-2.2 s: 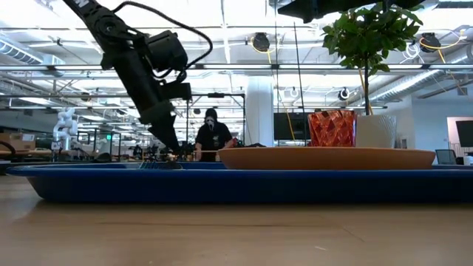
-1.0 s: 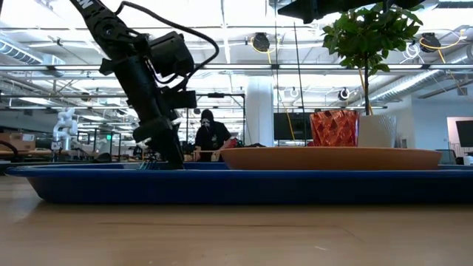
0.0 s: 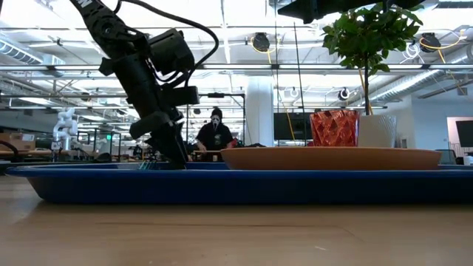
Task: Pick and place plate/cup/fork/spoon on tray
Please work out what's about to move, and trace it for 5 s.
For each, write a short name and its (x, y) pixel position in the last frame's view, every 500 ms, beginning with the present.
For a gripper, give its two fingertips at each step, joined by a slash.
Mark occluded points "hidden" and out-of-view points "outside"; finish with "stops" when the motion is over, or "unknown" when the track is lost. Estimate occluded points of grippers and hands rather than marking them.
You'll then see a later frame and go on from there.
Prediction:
robot's left gripper: (187, 161)/(184, 165) (186, 161)/(184, 165) (187, 161)/(183, 165) (192, 158)/(190, 161) (192, 158)/(190, 161) (193, 158)/(190, 161) (198, 154)/(195, 157) (197, 154)/(195, 157) (198, 154)/(196, 157) (189, 160)/(186, 164) (180, 146)/(176, 149)

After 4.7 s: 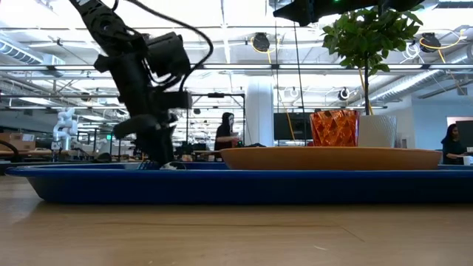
robot's left gripper: (174, 165)/(169, 169) (177, 148)/(171, 151) (180, 154)/(174, 157) (185, 158)/(180, 163) (185, 158)/(180, 163) (190, 155)/(185, 160) (181, 154)/(177, 161) (175, 160)/(171, 166) (179, 160)/(174, 165) (184, 158)/(179, 163) (181, 156)/(177, 163)

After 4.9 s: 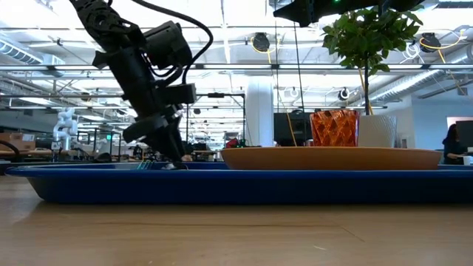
orange plate: (331, 163) (331, 163) (331, 163) (331, 163) (331, 163) (331, 163) (331, 163) (322, 155) (307, 149) (298, 155) (293, 163)
robot's left gripper: (183, 155)/(180, 161) (181, 157)/(177, 163) (181, 159)/(176, 164) (187, 156)/(182, 161) (199, 146)/(196, 151) (228, 118)/(222, 121) (243, 112)/(236, 115) (253, 153)/(246, 158) (236, 165)/(227, 170) (230, 160)/(221, 165) (230, 129)/(221, 132)

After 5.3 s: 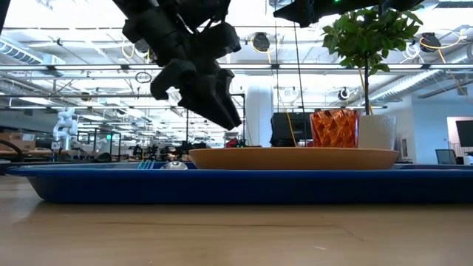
robot's left gripper: (238, 125)/(231, 128) (179, 150)/(175, 157) (178, 164)/(172, 170) (177, 166)/(170, 172) (178, 162)/(172, 169) (207, 124)/(207, 129) (199, 44)/(199, 42) (171, 63)/(170, 59) (138, 105)/(137, 102) (110, 133)/(106, 129) (75, 169)/(66, 169)
robot's right gripper: (272, 13)/(273, 13) (272, 14)/(272, 14) (272, 14)/(272, 14) (272, 14)/(272, 14) (272, 14)/(272, 14) (279, 9)/(279, 9) (314, 36)/(314, 36) (354, 81)/(354, 81) (413, 127)/(413, 127) (439, 150)/(439, 150) (470, 170)/(470, 170)

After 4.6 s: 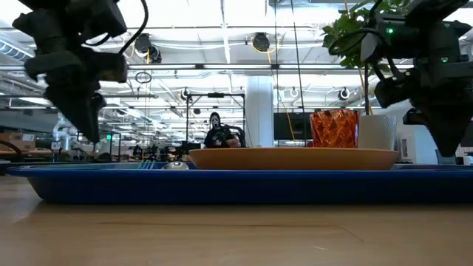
orange plate: (293, 163) (291, 163) (289, 163) (283, 162) (273, 161) (264, 159) (258, 158) (258, 159) stops
blue tray: (247, 183) (245, 183) (244, 183) (241, 183) (238, 182) stops
faceted orange cup: (334, 140) (333, 140) (331, 140) (329, 140) (324, 140) (319, 139) stops
teal fork: (145, 167) (144, 167) (142, 167) (140, 167) (137, 166) stops
metal spoon: (175, 167) (174, 167) (172, 167) (169, 167) (164, 166) (159, 165) stops
robot's left gripper: (99, 141)/(93, 138) (72, 173)/(62, 174) (93, 167)/(85, 166) (95, 167)/(85, 166) (89, 169)/(78, 171) (85, 170)/(74, 172) (86, 169)/(76, 173) (87, 169)/(77, 173) (84, 169)/(74, 173) (82, 170)/(73, 173) (62, 171)/(53, 176)
robot's right gripper: (447, 153)/(447, 153) (471, 173)/(471, 173) (465, 175)/(465, 175) (459, 175)/(459, 175) (442, 173)/(442, 173) (430, 171)/(430, 171) (422, 170)/(422, 170) (420, 170)/(420, 170) (428, 171)/(427, 171) (419, 156)/(419, 156) (416, 144)/(416, 144)

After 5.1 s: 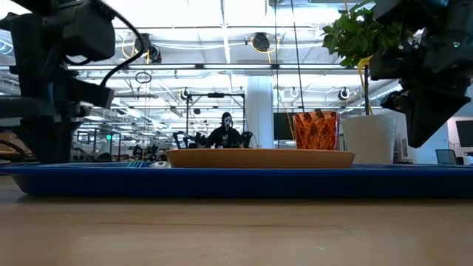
robot's left gripper: (63, 169)/(54, 173) (85, 137)/(78, 141) (131, 41)/(129, 35) (120, 41)/(115, 31) (106, 42)/(100, 31) (106, 50)/(98, 40) (107, 60)/(106, 60) (111, 65)/(110, 64) stops
robot's right gripper: (414, 144)/(413, 144) (408, 132)/(408, 132) (375, 45)/(375, 45) (382, 46)/(382, 46) (383, 48)/(383, 48) (383, 46)/(383, 46) (386, 59)/(386, 59) stops

